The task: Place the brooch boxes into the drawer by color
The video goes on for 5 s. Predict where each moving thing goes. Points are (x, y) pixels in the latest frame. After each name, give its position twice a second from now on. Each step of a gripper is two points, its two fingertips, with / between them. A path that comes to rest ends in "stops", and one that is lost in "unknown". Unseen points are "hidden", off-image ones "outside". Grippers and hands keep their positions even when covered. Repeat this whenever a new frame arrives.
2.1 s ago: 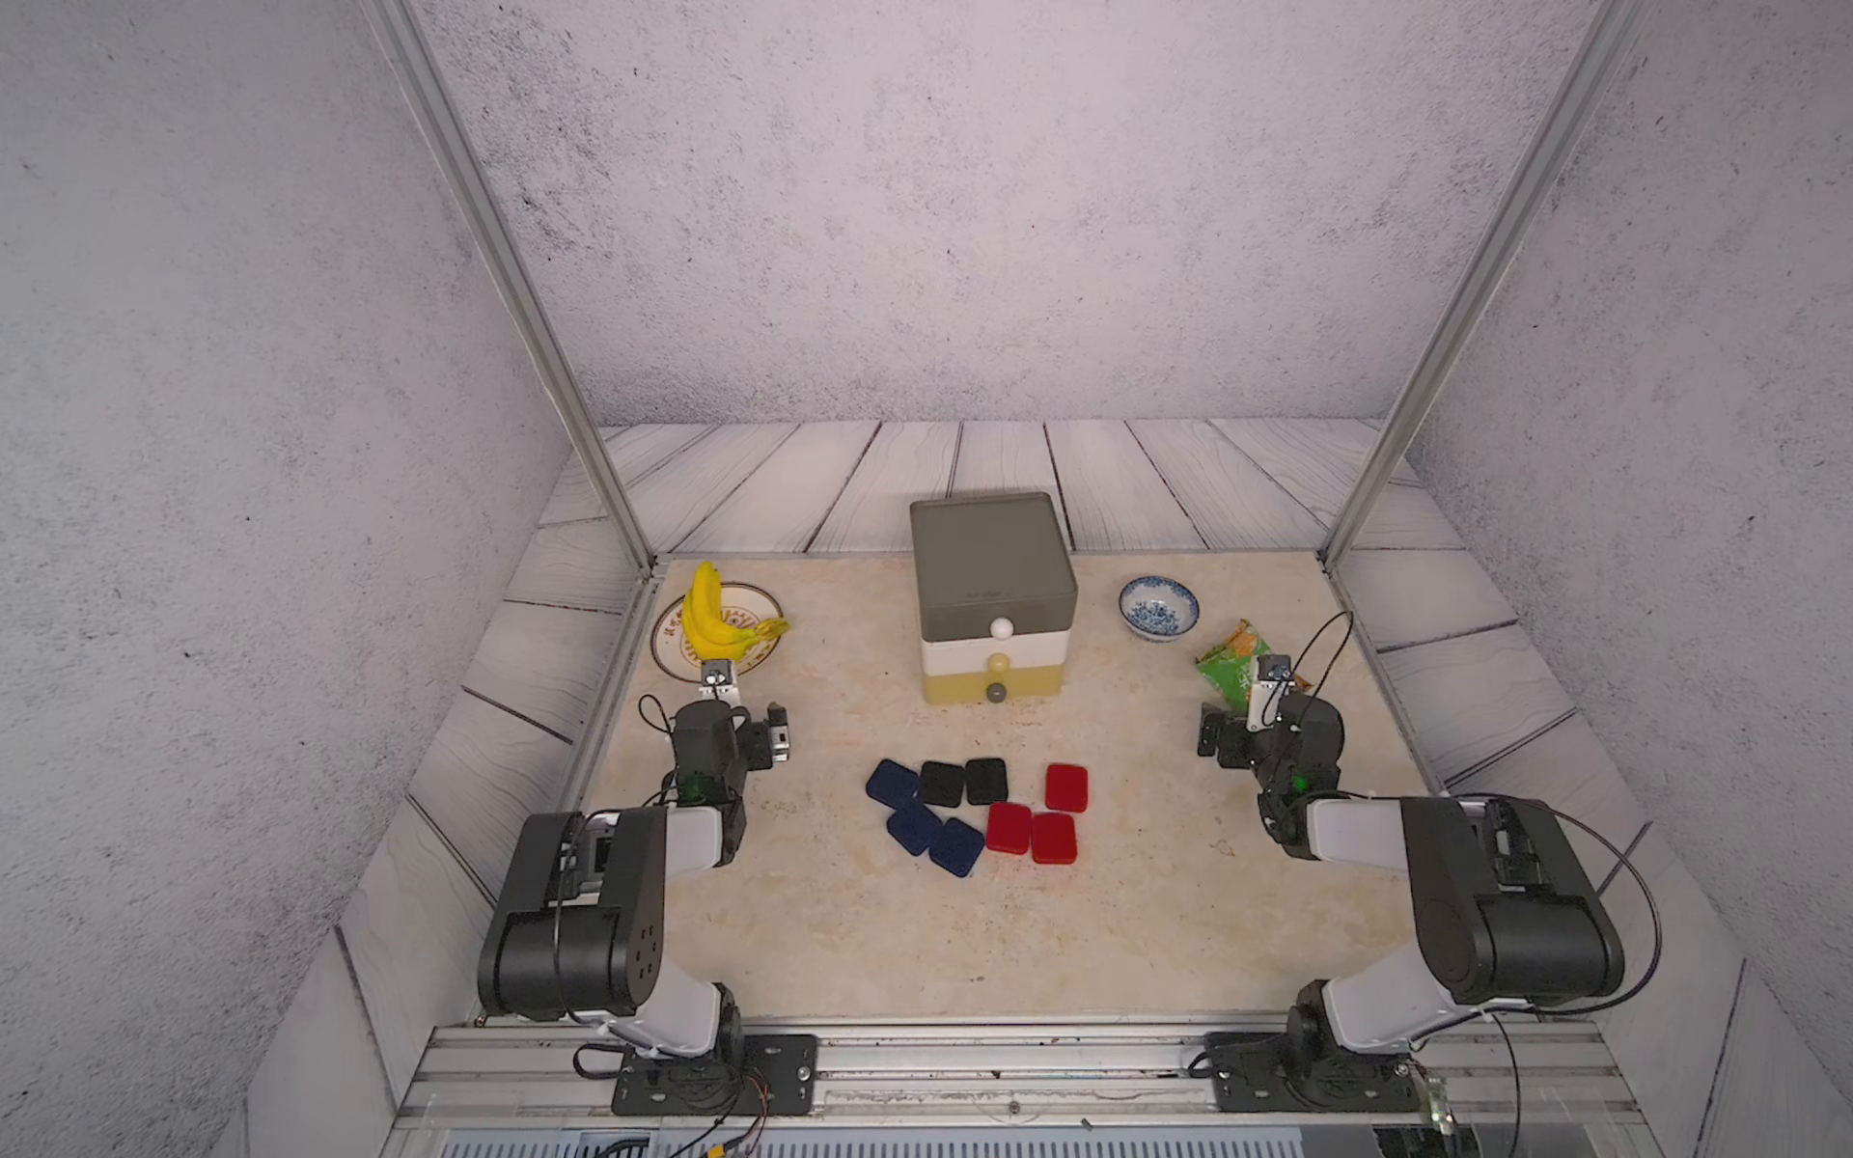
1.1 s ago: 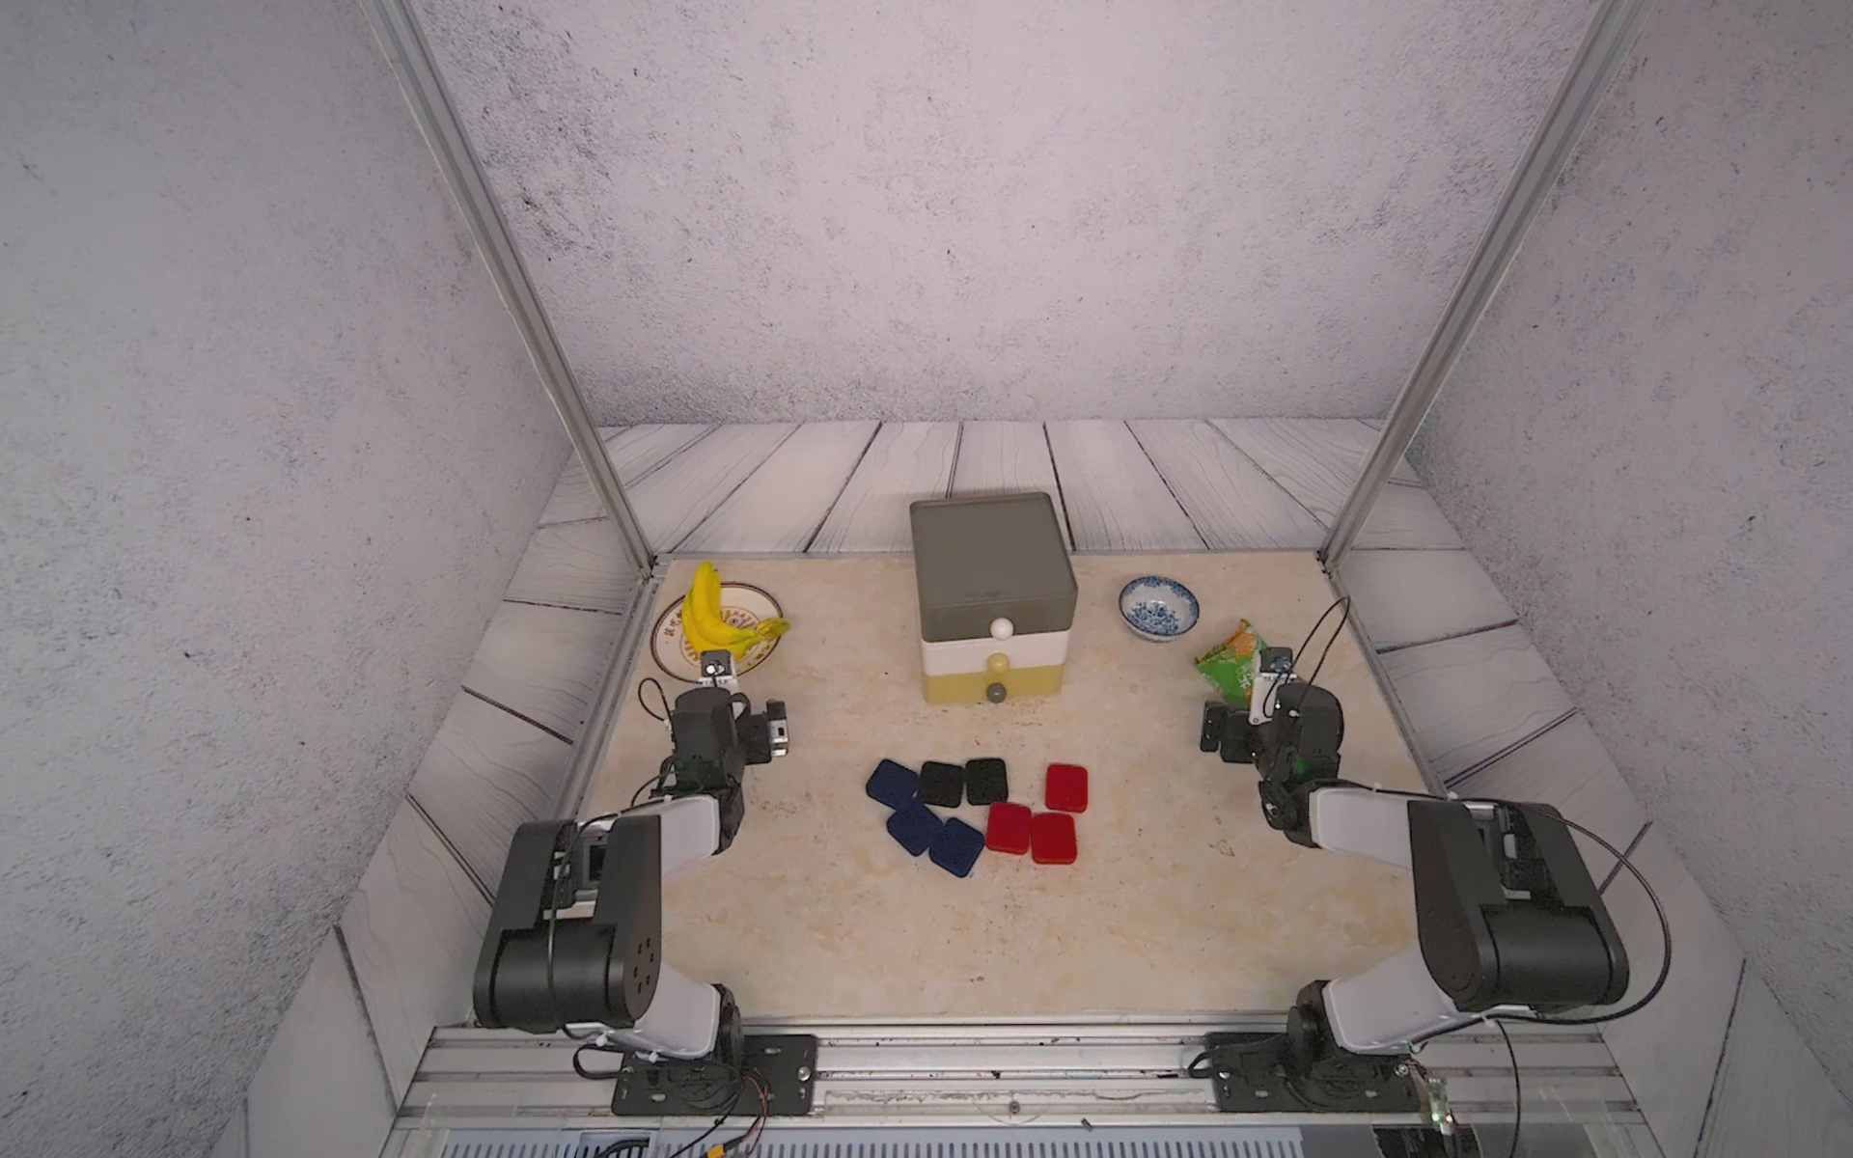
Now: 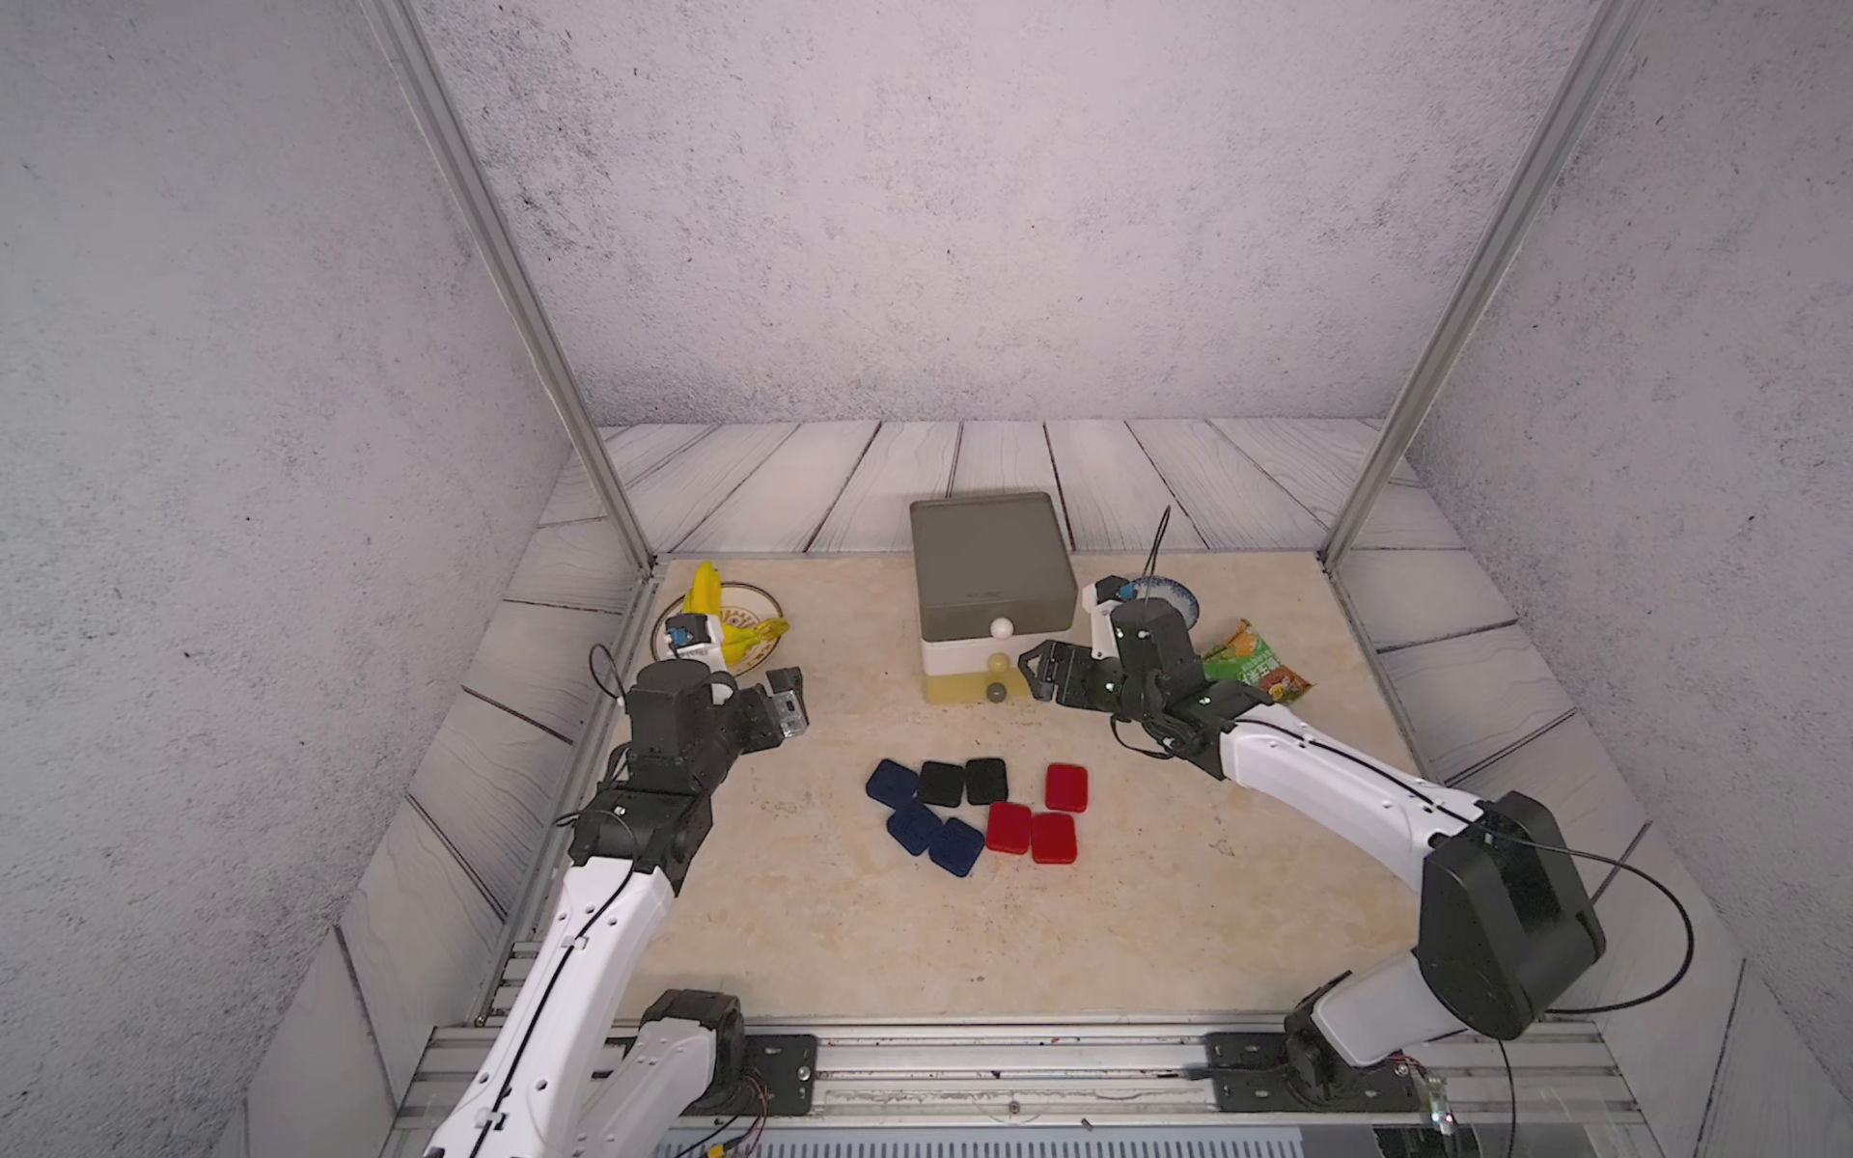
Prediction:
grey drawer with white knob: (999, 617) (999, 617) (999, 617) (1000, 621) (1003, 644) (1005, 658) stops
robot's right gripper: (1021, 660)/(1072, 669) (986, 628)/(1029, 640) (986, 625)/(1007, 632) (994, 645)/(1011, 649) (1011, 702)/(1028, 706) (1007, 710)/(1024, 712) (993, 716)/(1015, 718) (998, 741)/(1045, 733) (1086, 818)/(1144, 805) (1059, 802)/(1121, 793) (1041, 795)/(1101, 786)

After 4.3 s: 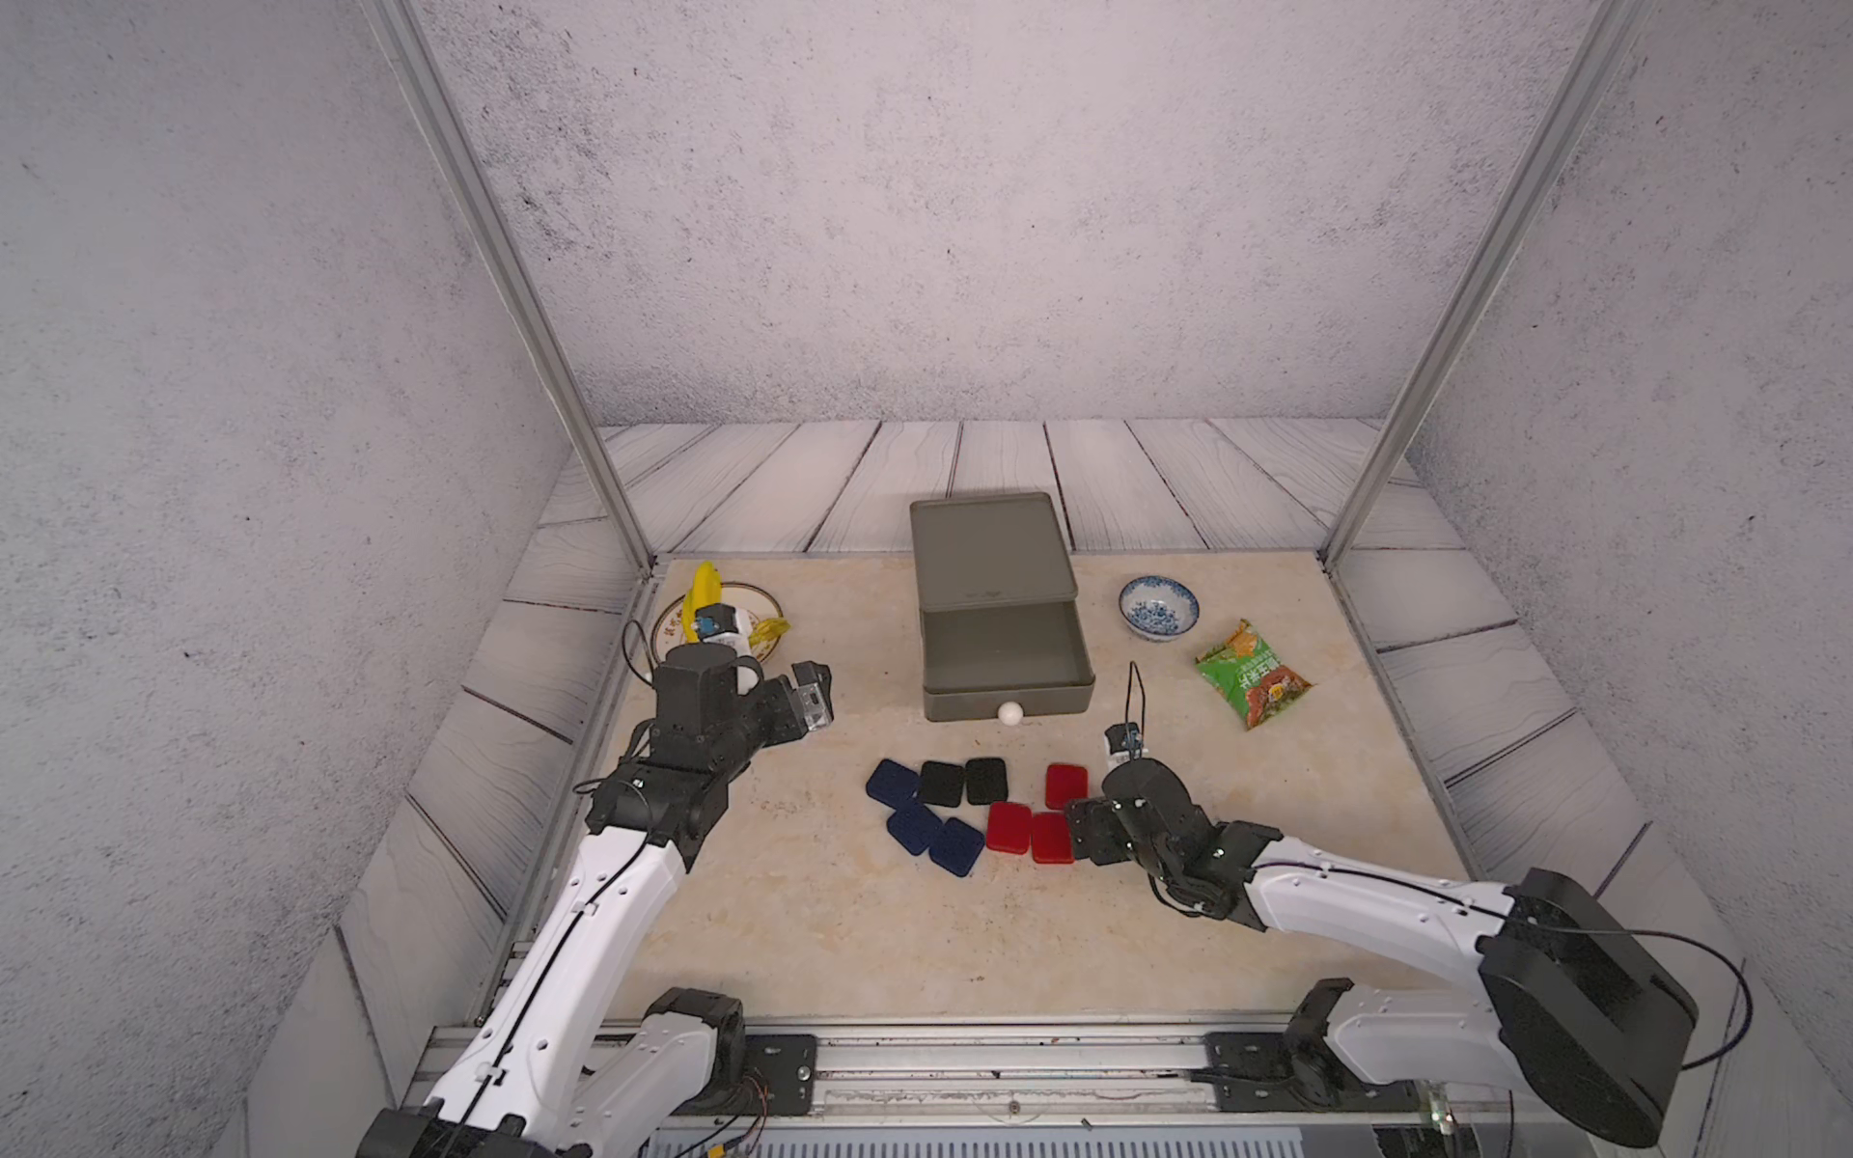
red brooch box: (1065, 787) (1068, 785) (1071, 782) (1083, 735) (1094, 677) (1057, 644) (973, 641) (958, 650) stops
robot's right gripper: (1067, 809)/(1129, 800) (1042, 795)/(1101, 786) (1050, 790)/(1101, 785) (1081, 787)/(1121, 785) (1128, 729)/(1173, 727) (1014, 643)/(1055, 634) (953, 658)/(990, 647) (942, 661)/(979, 652) (934, 653)/(984, 641) (1032, 699)/(1087, 671) (1082, 872)/(1137, 845)

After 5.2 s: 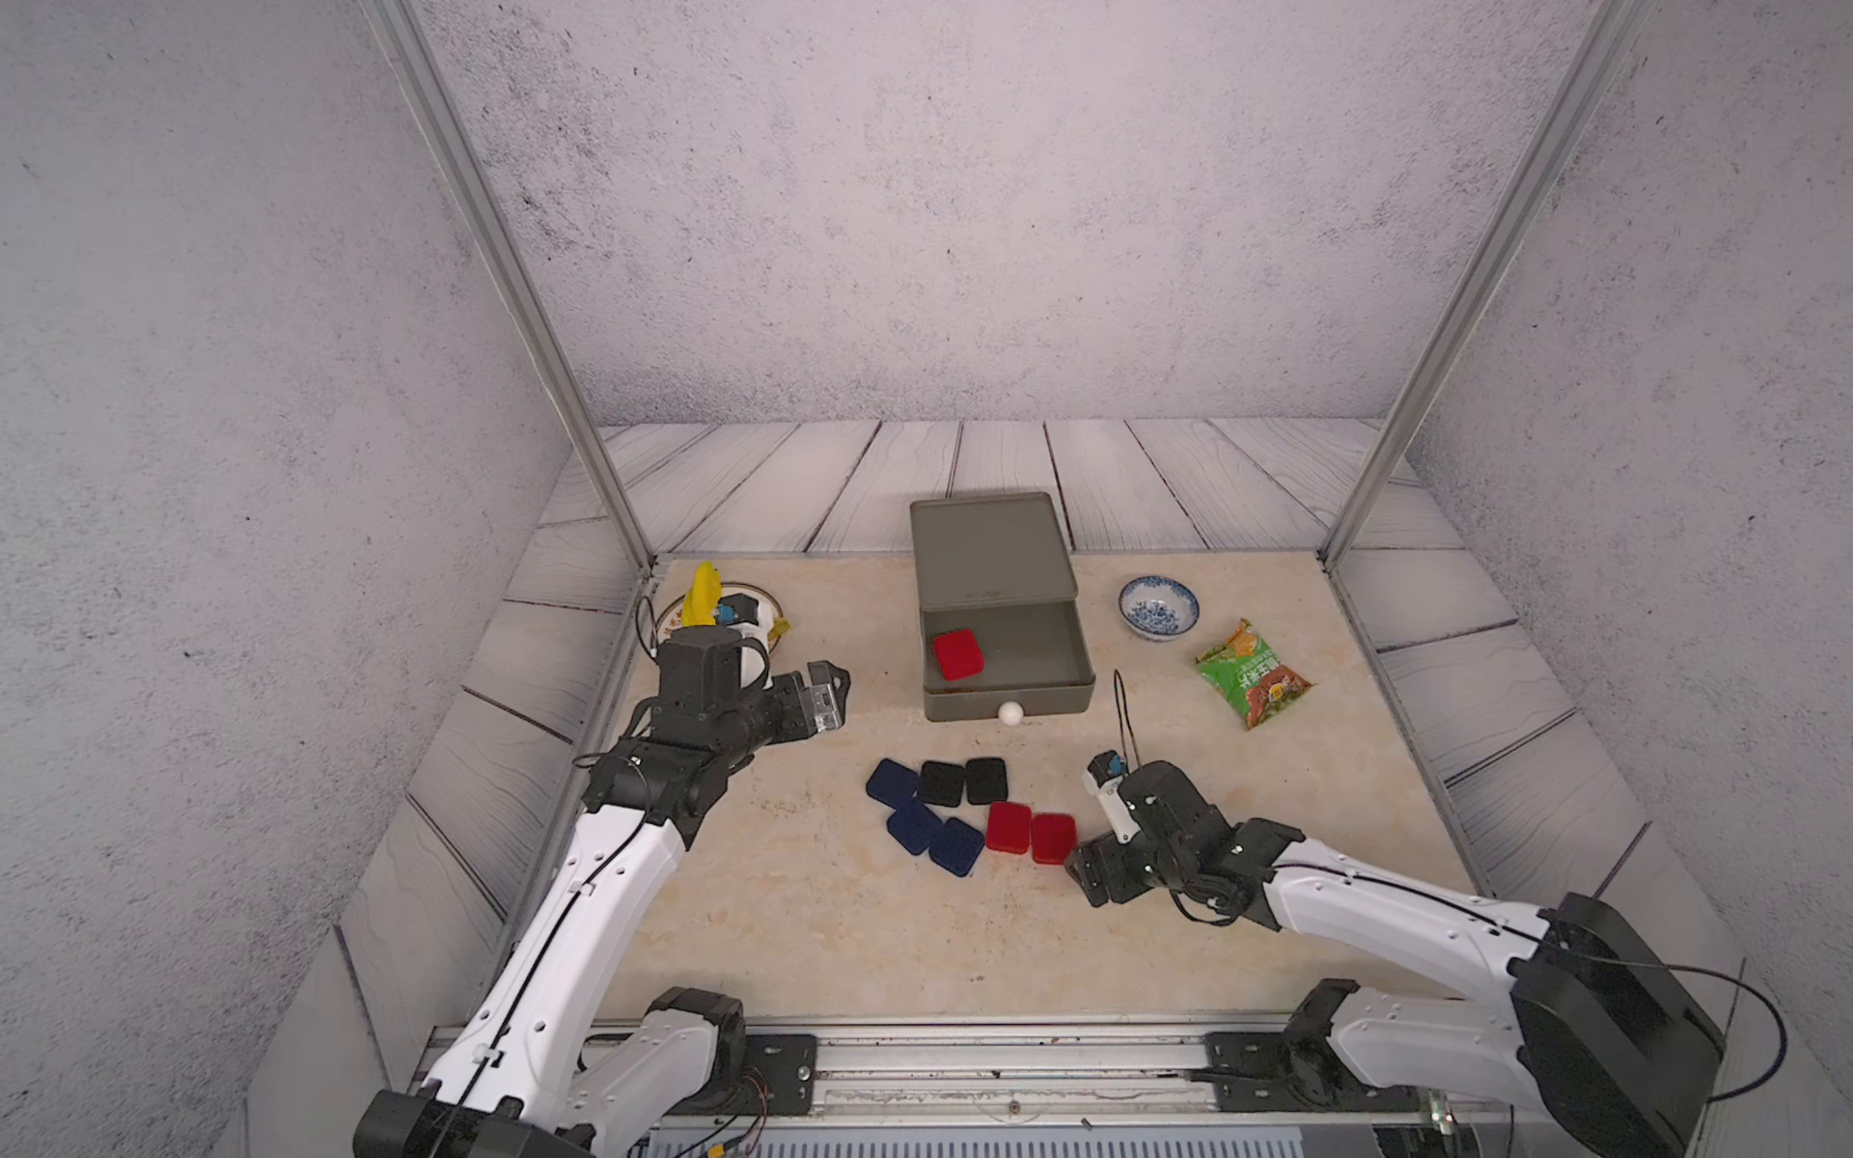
red brooch box: (1054, 837) (1054, 837) (1059, 830) (1069, 819) (1077, 743) (1040, 667) (1018, 644) (1010, 643) (996, 643) stops
robot's right gripper: (1067, 867)/(1122, 841) (1033, 850)/(1086, 824) (1037, 851)/(1087, 830) (1053, 841)/(1093, 825) (1079, 794)/(1119, 774) (999, 677)/(1036, 649) (1005, 671)/(1040, 650) (991, 667)/(1025, 646) (984, 666)/(1017, 645) (970, 670)/(1013, 641) (981, 654)/(1027, 622)

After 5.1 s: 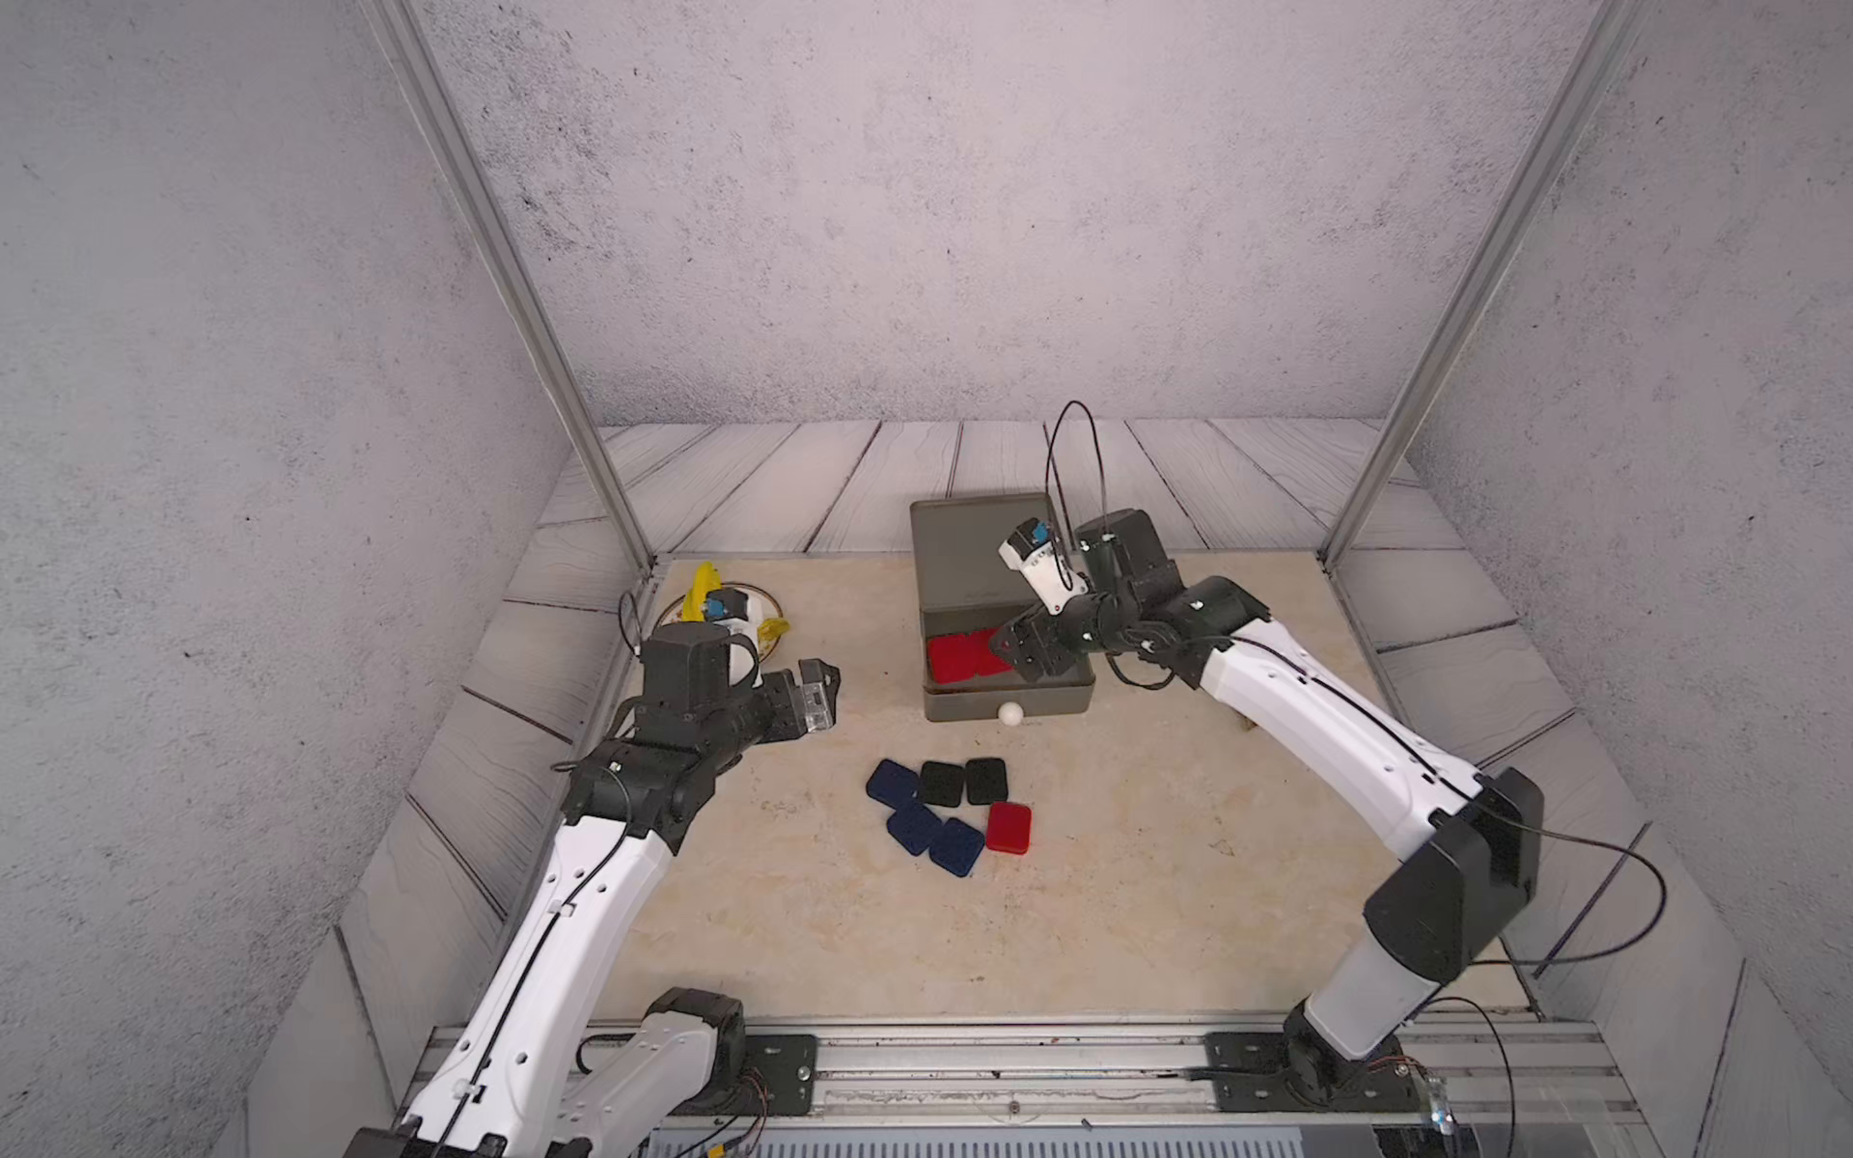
red brooch box: (1007, 828) (1007, 828) (1007, 828) (1010, 826) (1008, 825) (1007, 825) (1005, 827) (1034, 784) (1056, 683) (1047, 630) (1035, 637)
robot's right gripper: (990, 647)/(1037, 613) (1049, 804)/(1093, 761) (1030, 855)/(1071, 815) (1009, 855)/(1049, 808) (999, 844)/(1034, 801) (997, 849)/(1027, 808) (998, 850)/(1022, 817) (1034, 818)/(1064, 780) (1033, 680)/(1075, 652) (1027, 649)/(1070, 630) (1025, 642)/(1068, 627)

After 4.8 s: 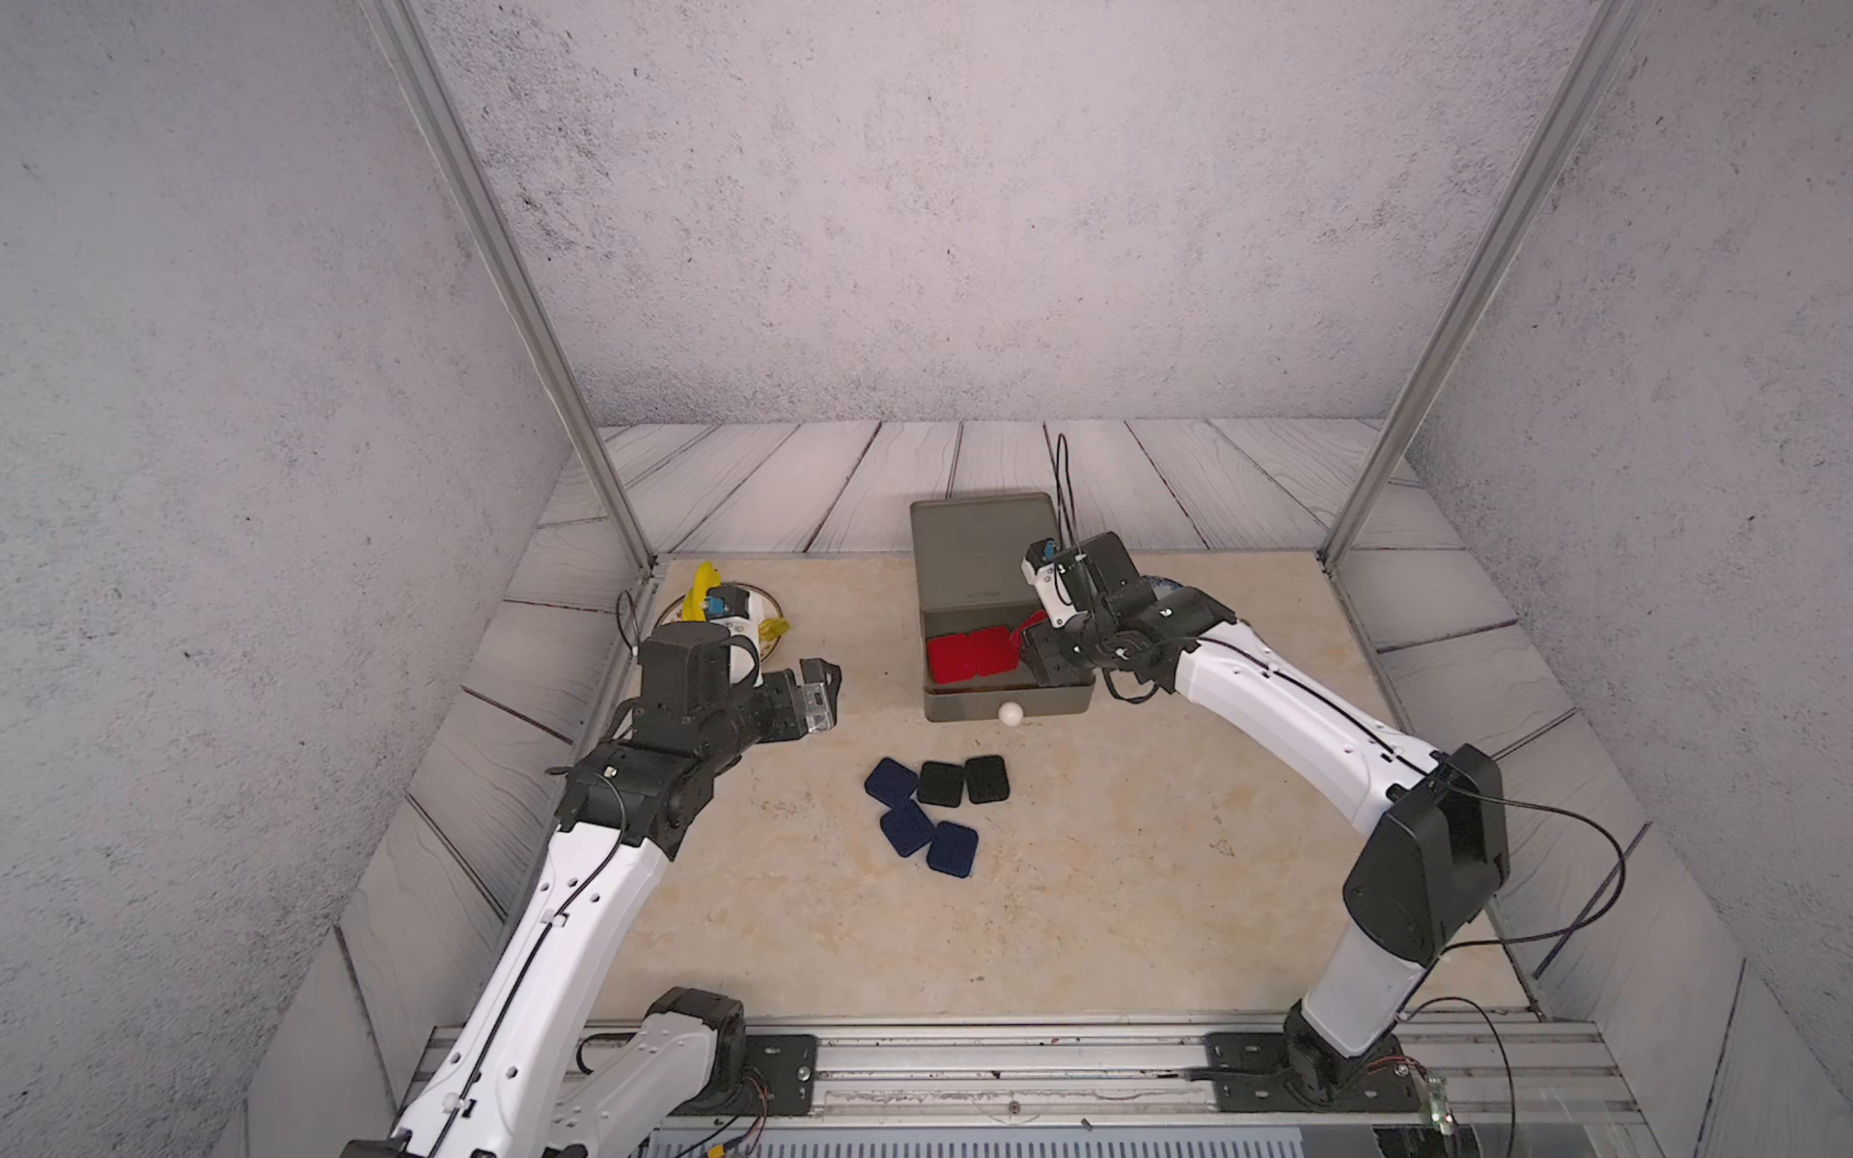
robot's right gripper: (1024, 652)/(1067, 634) (1021, 643)/(1065, 629) (1011, 633)/(1067, 617) (1051, 634)/(1053, 633) (1020, 650)/(1022, 649) (1030, 638)/(1032, 637) (1022, 659)/(1046, 649) (1040, 737)/(1077, 730) (1008, 717)/(1042, 719) (1001, 708)/(1018, 710) (998, 672)/(1017, 674)

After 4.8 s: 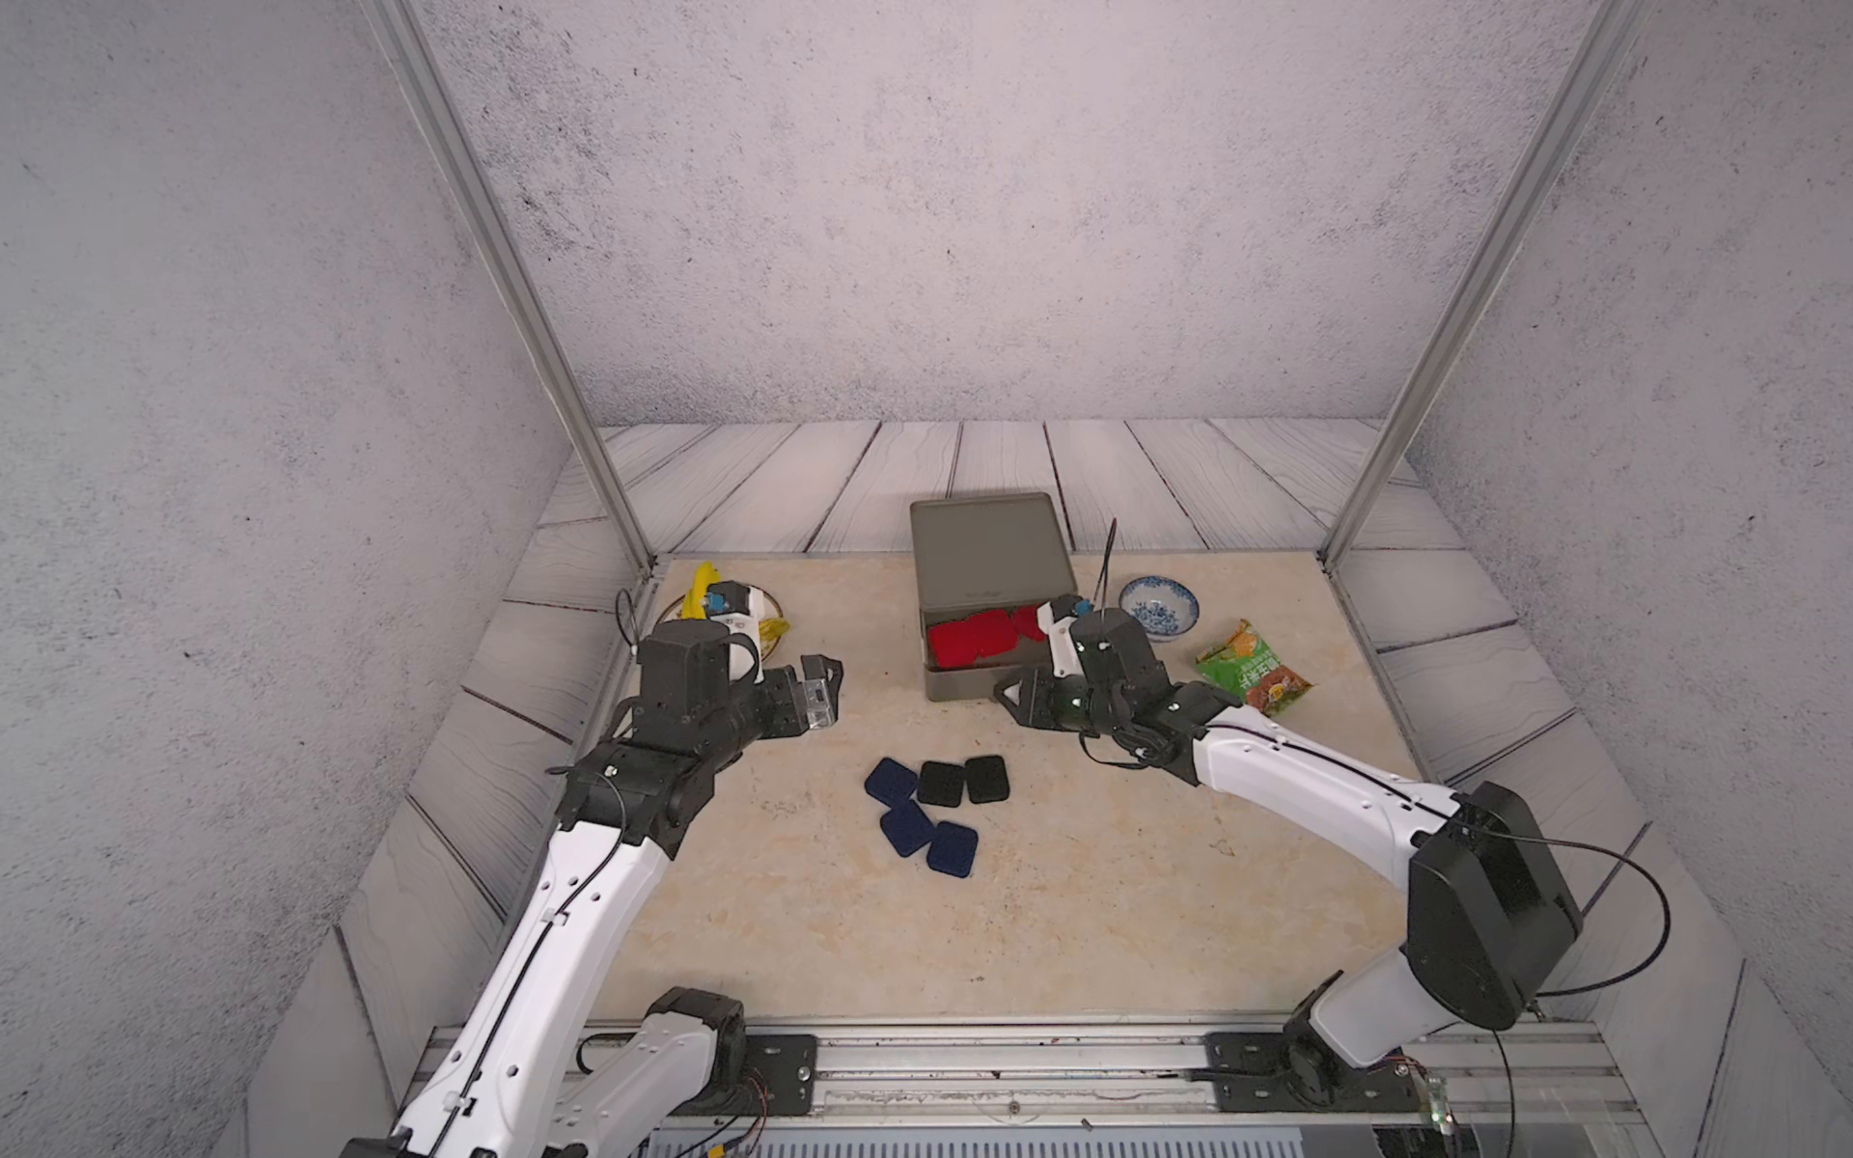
robot's right gripper: (998, 689)/(1016, 692) (993, 645)/(1011, 646) (983, 630)/(1011, 630) (980, 647)/(1021, 643) (1012, 693)/(1046, 694) (1010, 663)/(1022, 682) (1000, 649)/(1009, 667) (993, 658)/(1004, 676) (993, 649)/(1003, 666) stops

